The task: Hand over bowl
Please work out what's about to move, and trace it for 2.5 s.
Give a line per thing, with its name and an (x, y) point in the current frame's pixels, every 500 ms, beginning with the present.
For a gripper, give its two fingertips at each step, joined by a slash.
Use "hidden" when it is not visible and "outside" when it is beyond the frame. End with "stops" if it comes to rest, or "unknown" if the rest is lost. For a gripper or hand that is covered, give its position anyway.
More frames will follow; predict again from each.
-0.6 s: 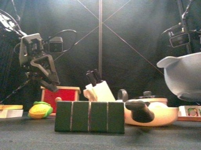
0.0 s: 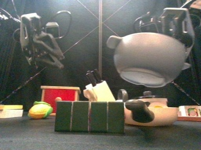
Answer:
gray bowl with handles: (150, 59) (125, 69) (115, 73) (116, 74) (115, 75) (109, 71)
left gripper: (63, 58)/(62, 67) (81, 57)/(78, 64) (92, 58)/(87, 65) (98, 61)/(91, 69) (99, 66)/(95, 71) (97, 68)/(95, 71)
right gripper: (154, 60)/(156, 63) (136, 66)/(138, 68) (129, 68)/(131, 70) (129, 69)/(131, 71) (128, 69)/(130, 71) (127, 66)/(129, 68)

